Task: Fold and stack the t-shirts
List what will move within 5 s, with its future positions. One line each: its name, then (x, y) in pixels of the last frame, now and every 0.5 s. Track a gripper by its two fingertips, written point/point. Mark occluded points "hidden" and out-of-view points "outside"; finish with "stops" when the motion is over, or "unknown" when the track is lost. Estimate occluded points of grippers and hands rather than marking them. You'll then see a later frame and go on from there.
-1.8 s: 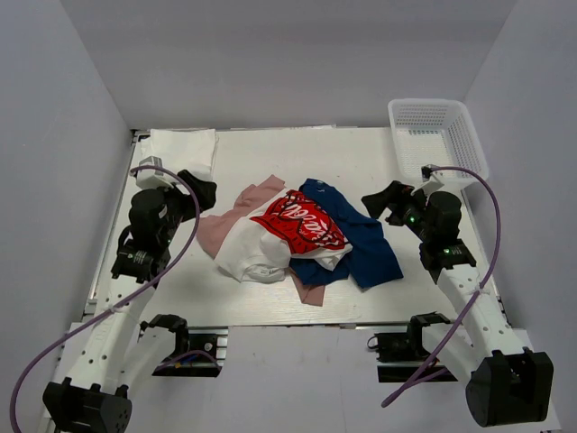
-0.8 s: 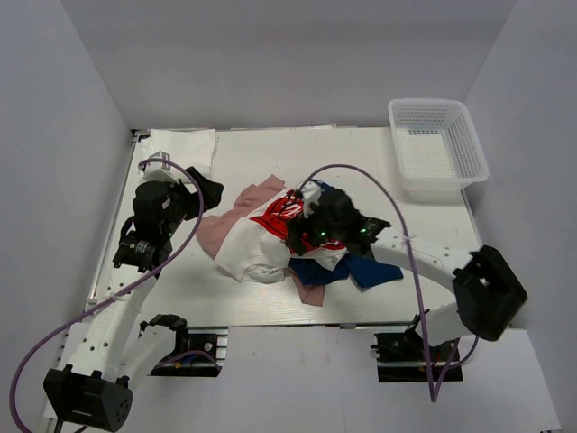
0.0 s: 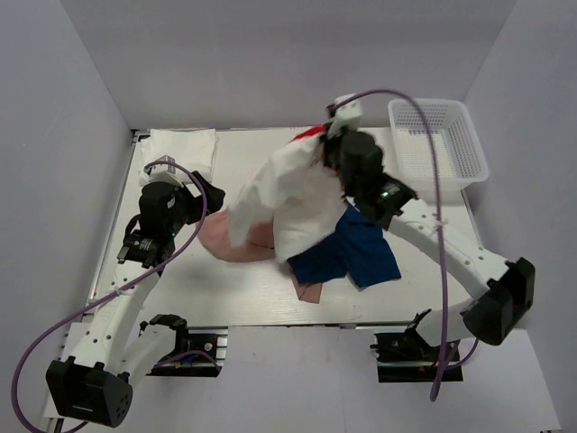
white t-shirt with red print: (293, 191) (371, 155) (421, 134) (422, 143) (419, 152) stops
dark blue t-shirt: (335, 235) (335, 235) (335, 235) (335, 235) (335, 235) (335, 235) (335, 235) (335, 235) (336, 236) (346, 156) (401, 129)
robot's left gripper: (198, 202)/(223, 192) (199, 203)/(224, 192) (202, 202)/(227, 192) (206, 206)/(231, 195) (204, 210)/(228, 197) (198, 192)/(224, 180) (198, 196)/(225, 184) (203, 210)/(230, 198) (214, 217)/(239, 205) stops
robot's right gripper: (326, 135)/(326, 135) (446, 64)/(446, 64) (498, 88)/(498, 88) (465, 116)/(482, 123) (422, 132)/(450, 139) (411, 123)/(440, 127) (298, 146)/(321, 131) (286, 197)/(308, 182) (331, 229)/(346, 221) (345, 140)/(345, 140) (452, 58)/(452, 58)

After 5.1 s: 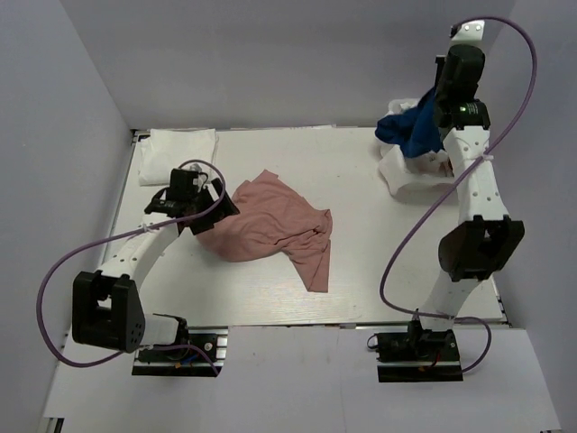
dark blue t-shirt: (417, 127) (428, 147) stops
pink t-shirt with pixel print: (269, 227) (269, 227) (269, 227) (271, 227) (276, 205) (270, 195) (284, 230) (279, 231) stops
robot's left gripper: (215, 225)/(238, 211) (196, 243)/(218, 224) (195, 246)/(211, 230) (209, 235)/(209, 235) (200, 188)/(200, 188) (154, 159)/(154, 159) (200, 158)/(203, 155) (192, 229)/(215, 210) (195, 303)/(216, 280) (206, 294)/(206, 294) (203, 284)/(203, 284)
robot's right gripper: (453, 78)/(454, 78) (363, 146)/(391, 143) (319, 223)/(342, 216) (317, 229)/(318, 229) (333, 179)/(333, 179) (393, 145)/(393, 145) (345, 144)/(345, 144) (337, 203)/(364, 201) (338, 258)/(363, 253) (336, 272)/(359, 265) (328, 298)/(352, 288)

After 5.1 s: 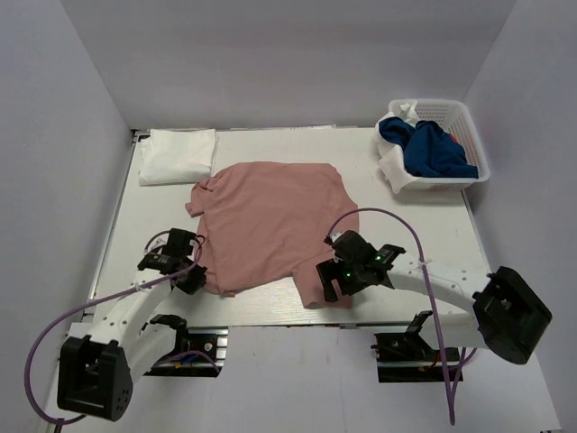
pink t-shirt with pixel print: (278, 230) (275, 223) (264, 192) (293, 177) (287, 227) (284, 245) (294, 228) (294, 219) stops
robot's left gripper: (203, 283)/(203, 283) (190, 249)/(190, 249) (137, 162)/(137, 162) (63, 114)/(63, 114) (75, 124)/(75, 124) (179, 159)/(179, 159) (205, 156)/(205, 156) (207, 145)/(225, 128) (200, 165)/(221, 149) (186, 272)/(205, 250) (190, 273)/(196, 266)
robot's right gripper: (327, 298)/(350, 288) (346, 269)/(346, 269) (382, 147)/(382, 147) (527, 73)/(527, 73) (496, 92)/(496, 92) (390, 134)/(390, 134) (377, 130)/(377, 130) (347, 128)/(372, 125) (334, 155)/(361, 152) (316, 262)/(339, 249) (329, 318)/(352, 302)

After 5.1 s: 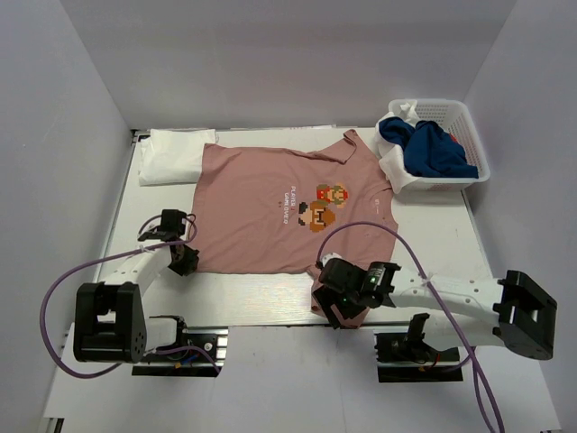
pink t-shirt with pixel print: (294, 218) (294, 218) (293, 210) (292, 199) (292, 192) (293, 204) (294, 239) (294, 249) stops
robot's left gripper: (192, 270)/(194, 267) (193, 265)/(193, 265) (191, 240)/(191, 240) (196, 197)/(196, 197) (188, 202)/(205, 182) (204, 213)/(223, 195) (189, 277)/(210, 256) (181, 217)/(202, 197) (189, 195)/(203, 183) (190, 202)/(199, 195) (194, 199)/(194, 199)
robot's right gripper: (331, 322)/(353, 305) (345, 312)/(345, 312) (350, 260)/(350, 260) (355, 189)/(355, 189) (340, 187)/(366, 182) (336, 220)/(361, 218) (345, 270)/(372, 271) (338, 210)/(365, 214) (337, 171)/(361, 174) (341, 173)/(365, 176) (352, 181)/(358, 182)

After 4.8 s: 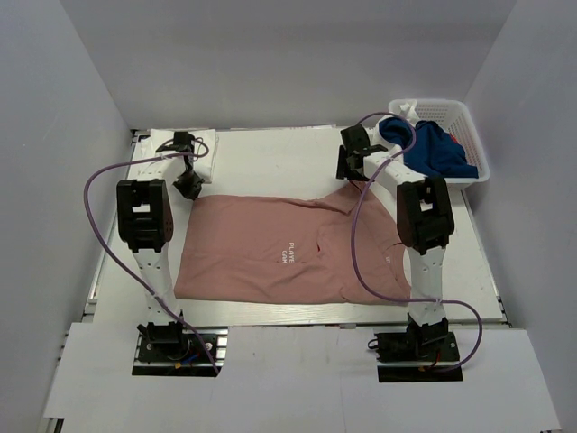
pink t-shirt with pixel print: (294, 249) (294, 249) (294, 253) (295, 261) (295, 267) (295, 268) (296, 265) (286, 243) (283, 240) (283, 239) (292, 227)
robot's left gripper: (194, 199)/(194, 199) (194, 201)/(194, 201) (186, 210)/(186, 210) (175, 232)/(175, 232) (172, 281)/(190, 261) (177, 244)/(198, 222) (208, 269)/(235, 259) (214, 295)/(244, 288) (229, 267)/(260, 269) (245, 295)/(268, 303) (295, 275)/(316, 280)
robot's right gripper: (345, 178)/(365, 179) (355, 182)/(355, 182) (379, 192)/(379, 192) (400, 224)/(400, 224) (393, 277)/(409, 285) (373, 244)/(398, 253) (351, 241)/(377, 248) (311, 169)/(332, 171) (318, 172)/(341, 172) (312, 205)/(335, 206) (297, 165)/(318, 167)

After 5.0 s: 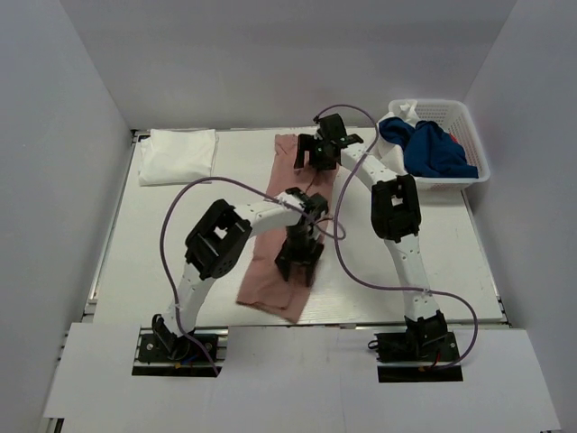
pink t-shirt with pixel print: (291, 227) (307, 209) (307, 208) (307, 208) (308, 211) (307, 220) (305, 210) (305, 198) (304, 195) (304, 191) (304, 190)
robot's left gripper: (288, 280)/(309, 285) (307, 247)/(333, 253) (252, 281)/(281, 282) (271, 285)/(287, 286) (286, 294)/(286, 294) (280, 314)/(280, 314) (288, 251)/(288, 251) (280, 207)/(280, 207) (276, 204)/(276, 204) (279, 198)/(279, 198) (281, 193)/(281, 193)
robot's right gripper: (296, 167)/(318, 169) (303, 151)/(322, 151) (321, 190)/(344, 186) (327, 278)/(348, 279) (336, 290)/(336, 290) (340, 306)/(340, 306) (328, 245)/(328, 245) (325, 200)/(325, 200) (326, 197)/(326, 197) (330, 195)/(330, 195) (332, 192)/(332, 192)

